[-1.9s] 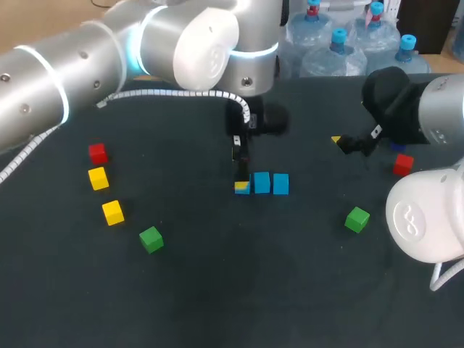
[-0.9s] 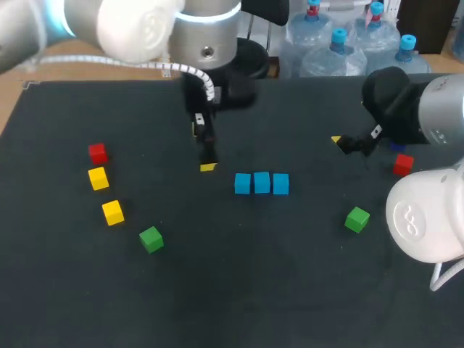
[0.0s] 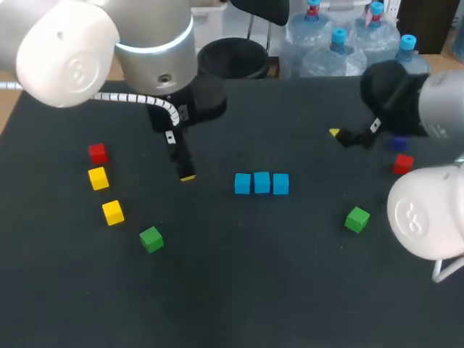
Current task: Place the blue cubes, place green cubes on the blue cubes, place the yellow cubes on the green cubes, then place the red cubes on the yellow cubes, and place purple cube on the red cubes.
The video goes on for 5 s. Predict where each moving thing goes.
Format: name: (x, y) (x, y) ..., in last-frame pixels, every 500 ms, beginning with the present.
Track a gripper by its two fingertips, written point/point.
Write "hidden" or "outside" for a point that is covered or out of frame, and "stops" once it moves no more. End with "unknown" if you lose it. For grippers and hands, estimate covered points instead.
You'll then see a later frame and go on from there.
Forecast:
robot's right gripper: (337, 131)/(363, 96) (335, 119)/(345, 75) (309, 152)/(299, 112) (283, 163)/(276, 132) (280, 169)/(281, 144) (289, 193)/(288, 160) (287, 198)/(287, 162) (287, 196)/(287, 161) (288, 194)/(284, 162) (286, 190)/(282, 166) (286, 190)/(282, 169)

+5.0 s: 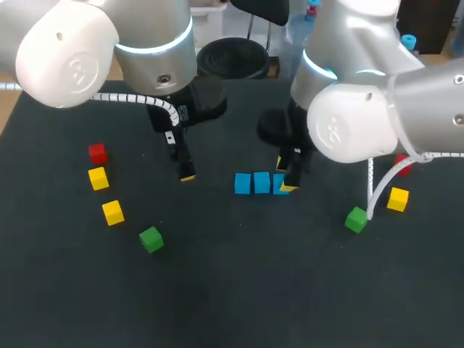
robot's right gripper: (286, 190)/(282, 169) (286, 187)/(283, 175) (286, 184)/(283, 173) (286, 184)/(282, 172) (288, 190)/(281, 169) (289, 197)/(280, 164) (290, 192)/(286, 160) (289, 174)/(292, 142) (318, 168)/(326, 133) (332, 173)/(348, 140) (334, 202)/(354, 168)

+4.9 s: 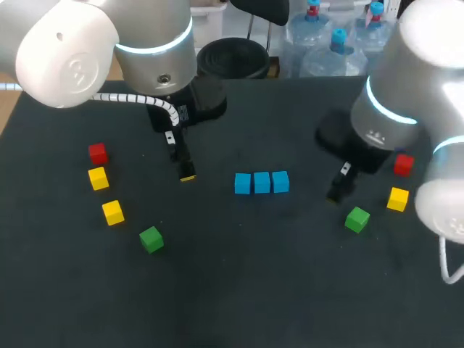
robot's right gripper: (334, 200)/(353, 166) (333, 206)/(355, 173) (348, 218)/(366, 186) (348, 227)/(363, 196) (345, 228)/(358, 198) (350, 232)/(361, 201) (356, 238)/(366, 207) (356, 240)/(366, 209) (355, 236)/(365, 204) (358, 240)/(369, 209) (356, 232)/(363, 211)

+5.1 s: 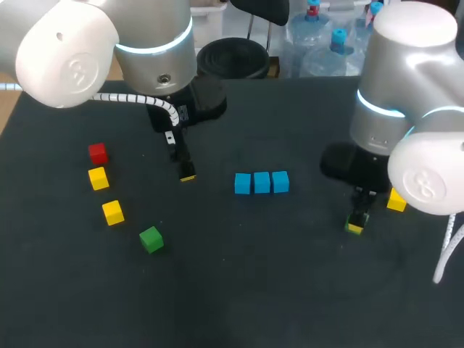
green cube: (357, 223) (343, 198) (330, 172) (309, 160) (289, 158) (276, 164) (274, 169) stops
robot's right gripper: (356, 230)/(362, 214) (353, 210)/(356, 198) (335, 177)/(333, 163) (308, 163)/(306, 150) (292, 161)/(289, 148) (279, 169)/(277, 157) (277, 174)/(275, 162) stops

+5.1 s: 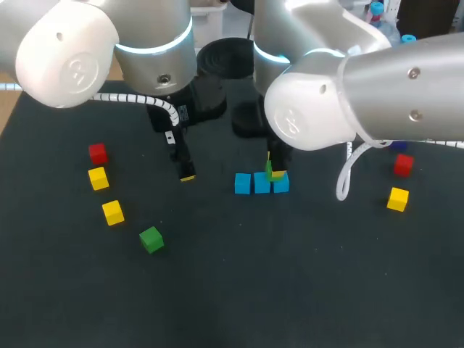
robot's right gripper: (277, 174)/(275, 163) (277, 176)/(274, 165) (277, 176)/(274, 165) (276, 176)/(274, 165) (277, 176)/(275, 165) (277, 175)/(275, 164) (278, 176)/(275, 166) (277, 176)/(275, 166) (279, 185)/(273, 158) (286, 145)/(287, 111) (299, 136)/(308, 97)

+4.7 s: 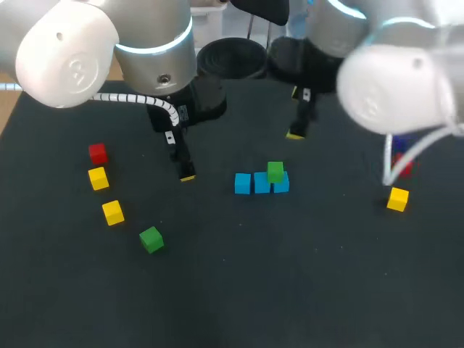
robot's left gripper: (175, 137)/(186, 176) (175, 137)/(186, 176) (175, 137)/(186, 176) (175, 137)/(186, 176) (175, 137)/(186, 176) (175, 137)/(186, 176) (175, 137)/(186, 175) (150, 160)/(176, 193) (132, 207)/(162, 240) (132, 220)/(154, 252) (140, 221)/(160, 252)
robot's right gripper: (293, 136)/(298, 99) (297, 141)/(310, 102) (298, 129)/(309, 87) (312, 127)/(327, 88) (336, 132)/(356, 97) (347, 136)/(366, 101) stops

